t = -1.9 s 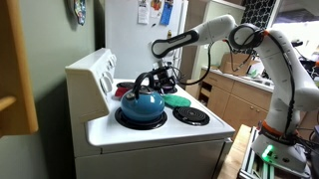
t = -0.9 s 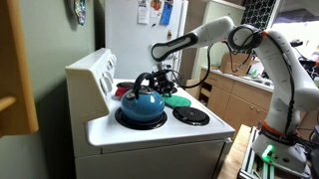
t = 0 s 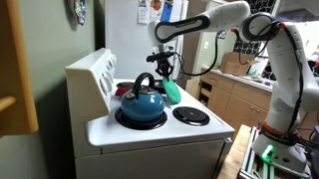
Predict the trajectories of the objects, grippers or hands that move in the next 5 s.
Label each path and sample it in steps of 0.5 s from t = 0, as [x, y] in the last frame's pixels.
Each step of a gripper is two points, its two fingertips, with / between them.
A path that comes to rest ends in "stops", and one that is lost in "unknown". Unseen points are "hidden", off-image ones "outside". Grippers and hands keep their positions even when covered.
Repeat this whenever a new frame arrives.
green pot holder: [172, 91] [168, 89] [161, 86] [159, 82] [157, 80] [160, 78] [160, 75] [160, 75] [164, 76] [165, 77] [165, 79]
gripper: [168, 81]/[168, 81] [167, 79]/[166, 79] [159, 76]/[159, 76] [157, 73]/[157, 73] [156, 69]/[156, 69] [158, 68]/[158, 68] [156, 66]/[156, 66] [156, 66]/[156, 66] [159, 69]/[159, 69] [161, 70]/[161, 70] [165, 69]/[161, 73]

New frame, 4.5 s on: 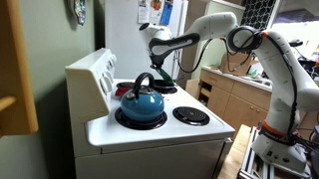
green pot holder: [165, 77] [165, 79] [164, 81] [164, 84] stops
gripper: [161, 70]/[160, 70] [165, 69]/[161, 73] [168, 68]/[161, 76] [173, 72]/[166, 79] [174, 73]/[166, 77] [170, 81]/[166, 82] [164, 83]/[164, 83] [162, 85]/[162, 85] [161, 85]/[161, 85] stops

